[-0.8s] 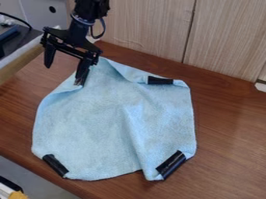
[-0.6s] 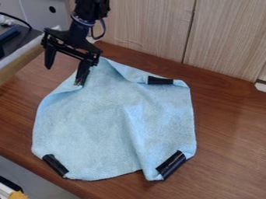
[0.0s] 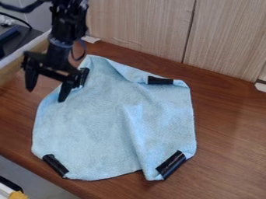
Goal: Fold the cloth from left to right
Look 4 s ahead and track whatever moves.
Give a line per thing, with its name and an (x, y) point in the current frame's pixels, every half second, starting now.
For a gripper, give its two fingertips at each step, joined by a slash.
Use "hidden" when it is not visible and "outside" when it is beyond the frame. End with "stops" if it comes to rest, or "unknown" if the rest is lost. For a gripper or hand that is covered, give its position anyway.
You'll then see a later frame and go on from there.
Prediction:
light blue cloth with black tape: (114, 119) (114, 119) (114, 119) (114, 118) (116, 118) (124, 120) (132, 118) (138, 116) (139, 116)
black robot gripper: (30, 91)/(61, 101) (27, 97)/(54, 108) (34, 98)/(53, 105) (41, 98)/(51, 101) (54, 93)/(59, 93) (89, 82)/(94, 84) (125, 98)/(129, 99) (141, 109)/(146, 110) (138, 108)/(149, 113)

